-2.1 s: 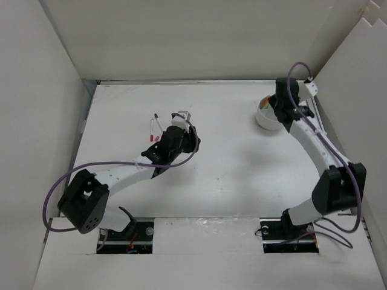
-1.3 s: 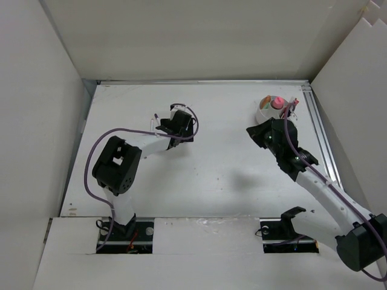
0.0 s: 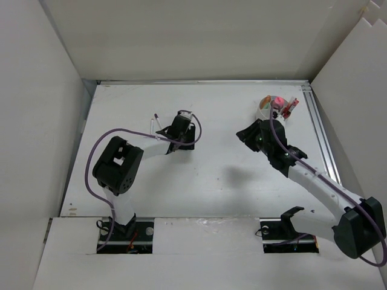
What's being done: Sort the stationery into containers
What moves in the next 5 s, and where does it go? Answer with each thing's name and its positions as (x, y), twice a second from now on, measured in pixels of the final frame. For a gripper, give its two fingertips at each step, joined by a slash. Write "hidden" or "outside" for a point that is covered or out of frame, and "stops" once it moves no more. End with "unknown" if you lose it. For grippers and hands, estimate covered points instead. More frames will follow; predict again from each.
white marker with blue cap: hidden hidden (196, 138) (209, 140) (223, 130) (271, 104) hidden hidden (273, 119) hidden hidden
robot's left gripper: (184, 144)/(193, 145) (185, 147)/(187, 147) (193, 146)/(195, 147) (204, 149)/(205, 149) (200, 145)/(212, 149) (193, 140)/(209, 145) (188, 138)/(205, 142) (183, 139)/(201, 142) (182, 141)/(200, 143) (170, 134)/(178, 132) (146, 142)/(165, 136)
robot's right gripper: (237, 133)/(242, 137) (230, 134)/(236, 139) (211, 133)/(221, 141) (205, 132)/(211, 137) (210, 132)/(211, 133) (283, 96)/(283, 98) (294, 104)/(295, 106) (289, 109)/(289, 110) (290, 100)/(295, 111) (258, 120)/(258, 120) (240, 124)/(242, 126)

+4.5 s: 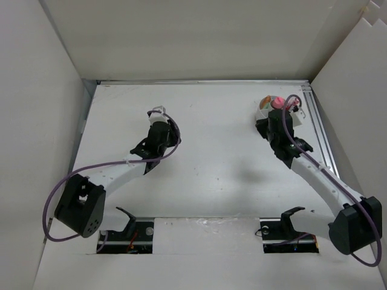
white marker with dark red cap: hidden hidden (153, 148) (161, 149) (175, 151) (196, 148) (211, 149) (218, 143) (247, 118) hidden hidden
robot's left gripper: (170, 134)/(178, 132) (146, 142)/(165, 136) (146, 148)/(161, 144) (158, 149)/(163, 148) (172, 153)/(175, 153) (198, 147)/(200, 147) (212, 147)/(213, 147) (205, 148)/(217, 152) (200, 143)/(215, 149) stops
robot's right gripper: (258, 120)/(258, 120) (240, 124)/(242, 126) (240, 124)/(242, 125) (241, 123)/(243, 125) (236, 125)/(242, 131) (218, 130)/(228, 138) (207, 139)/(215, 144) (212, 138)/(213, 139) (264, 103)/(265, 105) (287, 102)/(288, 104) (291, 103)/(292, 104)

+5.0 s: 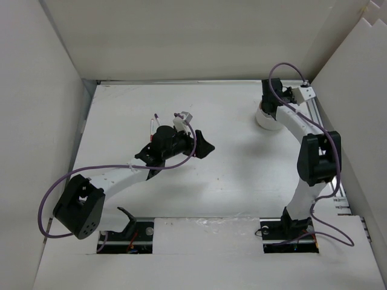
white marker with purple cap: (160, 124) hidden hidden hidden hidden hidden hidden hidden (211, 139) (219, 140) (222, 139)
robot's left gripper: (198, 141)/(214, 147) (195, 141)/(212, 145) (180, 138)/(198, 138) (171, 131)/(185, 127) (160, 126)/(171, 121) (160, 129)/(166, 126) (163, 128)/(165, 128) (191, 138)/(192, 138) (208, 145)/(210, 145) (214, 147)/(215, 147) (210, 146)/(218, 150)
robot's right gripper: (291, 103)/(292, 104) (287, 105)/(291, 113) (287, 105)/(289, 109) (245, 125)/(248, 128) (233, 131)/(237, 135) (232, 131)/(236, 134) (233, 129)/(238, 133) (230, 127)/(242, 137) (216, 133)/(229, 142) (216, 135)/(220, 138) (223, 129)/(224, 130)

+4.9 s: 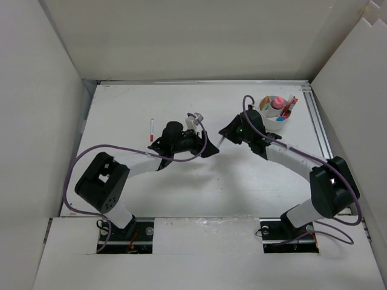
white marker with purple cap: (222, 139) hidden hidden hidden hidden (275, 117) stops
white marker with bright red cap: (152, 130) (152, 130) (152, 130) (152, 130) (152, 130) (152, 130) (152, 129) (153, 129) (180, 137) (215, 145) (223, 146)
robot's left gripper: (211, 146)/(219, 150) (208, 144)/(216, 148) (208, 145)/(216, 148) (208, 144)/(215, 147) (186, 138)/(196, 138) (147, 130)/(157, 125) (149, 134)/(156, 131) (153, 132)/(154, 131) (186, 138)/(187, 138) (216, 146)/(218, 147) (223, 147)/(224, 147)
robot's right gripper: (220, 131)/(222, 132) (283, 99)/(284, 100) (292, 106)/(292, 108) (291, 104)/(294, 111) (275, 109)/(276, 109) (230, 133)/(230, 133) (225, 131)/(229, 133) (227, 130)/(230, 132) (226, 127)/(237, 134) (220, 132)/(232, 141) (222, 136)/(225, 139)

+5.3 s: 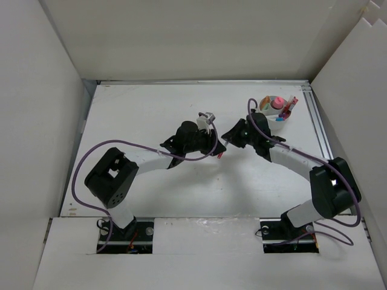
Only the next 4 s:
white marker with bright red cap: (225, 146) (251, 121) (275, 104) hidden hidden hidden hidden (278, 116) (278, 116)
robot's left gripper: (222, 147)/(226, 148) (213, 139)/(228, 146) (212, 144)/(227, 151) (211, 143)/(226, 149) (210, 143)/(226, 149) (204, 140)/(221, 146) (187, 132)/(206, 134) (166, 141)/(186, 137) (163, 144)/(183, 140)
robot's right gripper: (223, 136)/(224, 137) (245, 119)/(246, 121) (291, 95)/(292, 97) (290, 104)/(291, 106) (288, 103)/(291, 108) (281, 95)/(289, 113) (220, 135)/(236, 143) (209, 144)/(225, 149) (213, 141)/(228, 146)

